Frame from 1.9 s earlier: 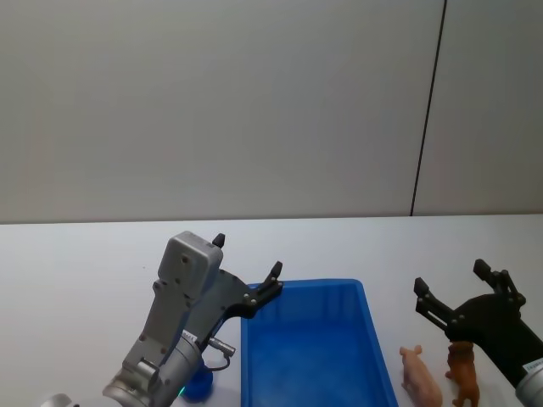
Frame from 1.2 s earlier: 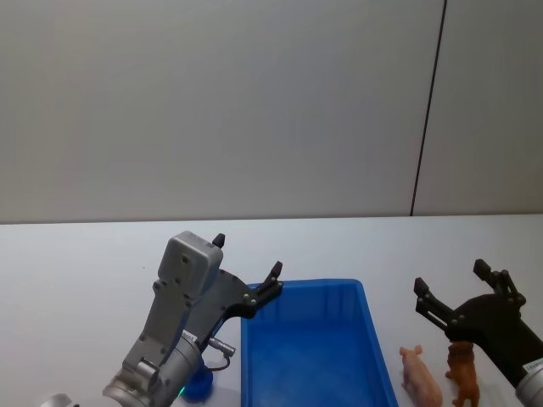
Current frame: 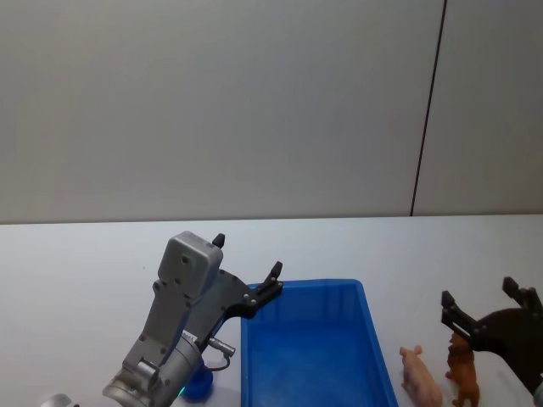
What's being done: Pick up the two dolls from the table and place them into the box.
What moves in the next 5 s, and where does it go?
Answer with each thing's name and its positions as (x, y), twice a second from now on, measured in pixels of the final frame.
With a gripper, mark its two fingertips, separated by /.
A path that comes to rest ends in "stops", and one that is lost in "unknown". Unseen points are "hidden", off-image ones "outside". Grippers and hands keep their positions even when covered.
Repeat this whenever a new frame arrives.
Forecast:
brown toy lion: (462, 371) (462, 371) (462, 371) (462, 371) (462, 371) (465, 370) (473, 362) (460, 346) (413, 329) (366, 312) (334, 343)
robot's right gripper: (444, 296)/(501, 282) (457, 323)/(515, 309) (450, 349)/(505, 334) (446, 367)/(500, 351) (443, 380)/(495, 364) (449, 381)/(489, 369) (464, 374)/(483, 368) (458, 351)/(476, 346) (414, 310)/(432, 303) (356, 301)/(377, 290) (333, 302)/(375, 281)

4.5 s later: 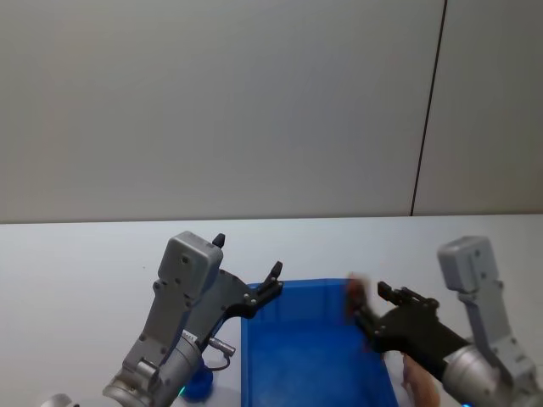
brown toy lion: (366, 312) (334, 343) (309, 367) (309, 367) (309, 367) (309, 367) (309, 367) (309, 367) (309, 367) (304, 367) (298, 366)
pink toy pig: (420, 379) (420, 379) (420, 379) (420, 379) (420, 379) (420, 378) (418, 364) (416, 349) (399, 326) (365, 354) (352, 383)
robot's right gripper: (356, 301)/(377, 290) (333, 302)/(375, 281) (354, 295)/(404, 275) (388, 312)/(441, 295) (397, 348)/(449, 329) (395, 380)/(445, 359) (404, 393)/(436, 380) (415, 382)/(434, 373) (394, 341)/(414, 331) (340, 321)/(362, 307) (319, 324)/(364, 298)

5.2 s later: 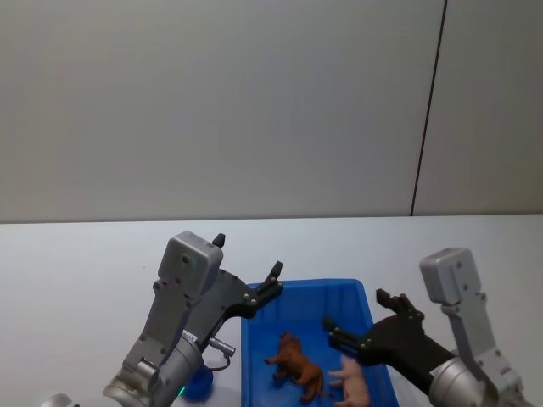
small round blue toy: (196, 379) (196, 379) (196, 379) (196, 379) (196, 379) (196, 379) (196, 379) (197, 371) (203, 323) (238, 307) (305, 360)
robot's left gripper: (220, 239)/(275, 266) (220, 239)/(275, 266) (216, 243)/(270, 269) (186, 276)/(240, 299) (165, 318)/(217, 336) (159, 339)/(210, 355) (177, 353)/(209, 364) (191, 354)/(204, 358) (199, 307)/(209, 311) (234, 272)/(244, 278) (270, 255)/(302, 276)
robot's right gripper: (329, 321)/(378, 296) (373, 318)/(425, 298) (398, 318)/(452, 301) (405, 319)/(460, 302) stops

